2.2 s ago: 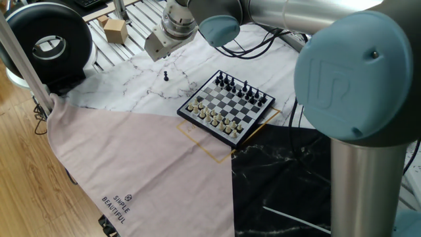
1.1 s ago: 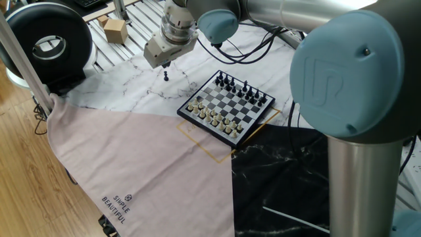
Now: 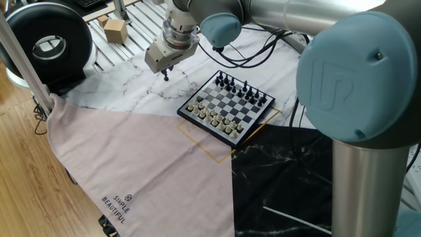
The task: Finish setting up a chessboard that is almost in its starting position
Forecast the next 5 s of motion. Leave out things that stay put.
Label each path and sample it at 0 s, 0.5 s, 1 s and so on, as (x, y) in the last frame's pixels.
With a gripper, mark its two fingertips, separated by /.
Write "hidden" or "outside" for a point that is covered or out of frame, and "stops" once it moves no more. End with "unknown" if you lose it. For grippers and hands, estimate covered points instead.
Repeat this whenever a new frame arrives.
gripper: (164, 71)/(170, 69) (166, 71)/(171, 68) (168, 73)/(170, 72) (164, 78)/(170, 75) (166, 77)/(172, 74) (166, 76)/(171, 73) (163, 75)/(168, 72) (163, 75)/(168, 72) (164, 77)/(169, 73) (170, 76)/(175, 72) (170, 78)/(175, 74)

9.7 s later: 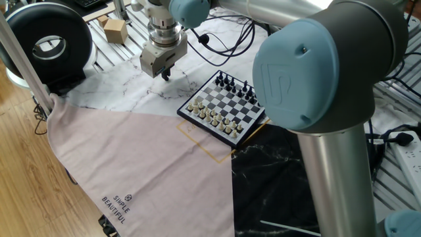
black chess queen: (166, 76) (166, 76) (168, 71) (181, 63) (200, 61) (216, 66) (219, 68) (221, 68) (225, 68) (232, 68) (238, 71)
gripper: (166, 76)/(168, 75) (167, 76)/(168, 75) (169, 71)/(171, 70) (181, 63)/(182, 62) (203, 62)/(205, 60) (216, 66)/(218, 65) (219, 66)/(221, 65) (221, 68)/(223, 67) (224, 68)/(226, 67) (232, 67)/(233, 66) (239, 71)/(240, 70)

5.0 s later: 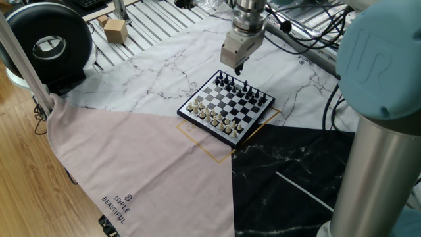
black chess queen: (238, 71) (242, 73) (243, 75) (241, 78) (241, 79) (240, 80) stops
gripper: (239, 71)/(240, 70) (243, 73)/(245, 72) (243, 76)/(244, 75) (242, 79)/(244, 78) (242, 80)/(243, 79) (241, 81)/(242, 79) (240, 82)/(242, 80) stops

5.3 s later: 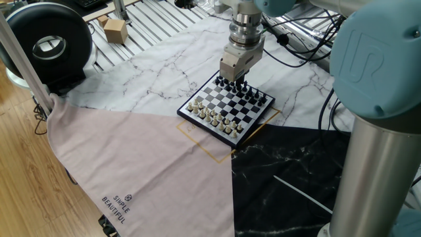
gripper: (240, 85)/(241, 83) (240, 85)/(241, 83) (239, 85)/(241, 84) (238, 87)/(242, 84) (237, 87)/(241, 83) (237, 86)/(241, 83) (238, 85)/(242, 82) (238, 84)/(242, 80) (239, 82)/(243, 79) (239, 80)/(244, 77) (240, 76)/(245, 73)

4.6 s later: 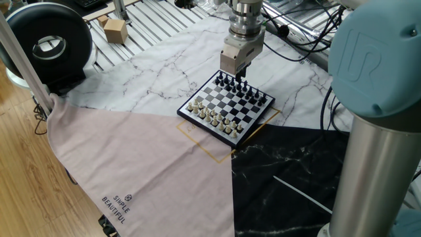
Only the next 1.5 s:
gripper: (239, 80)/(244, 77) (240, 76)/(245, 72) (237, 60)/(238, 59) (232, 45)/(234, 44)

